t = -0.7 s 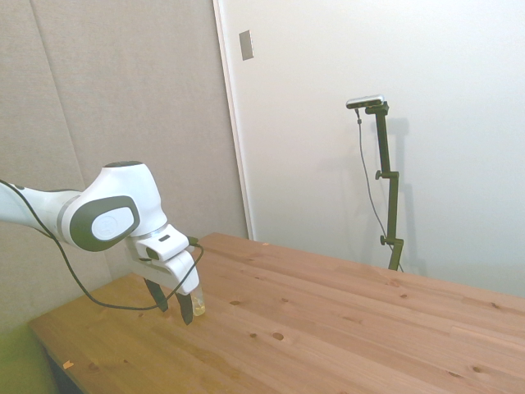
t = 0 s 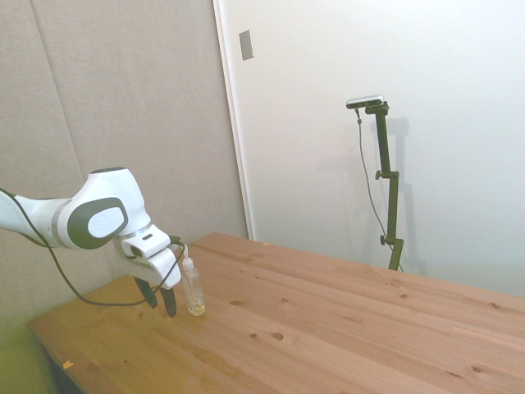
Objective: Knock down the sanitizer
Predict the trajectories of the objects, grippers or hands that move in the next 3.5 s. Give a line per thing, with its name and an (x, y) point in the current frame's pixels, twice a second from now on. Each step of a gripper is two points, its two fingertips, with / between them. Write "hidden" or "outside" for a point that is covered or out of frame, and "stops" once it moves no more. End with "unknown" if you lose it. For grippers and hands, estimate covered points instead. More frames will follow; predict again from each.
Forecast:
clear sanitizer bottle: (193, 286) (195, 285) (197, 284) (207, 285) (231, 289) stops
gripper: (173, 313)/(154, 304) (178, 295)/(168, 291) (178, 290)/(176, 290) (194, 279)/(194, 279) (224, 271)/(224, 271) (217, 273)/(217, 273) (203, 280)/(197, 278) (184, 292)/(171, 286)

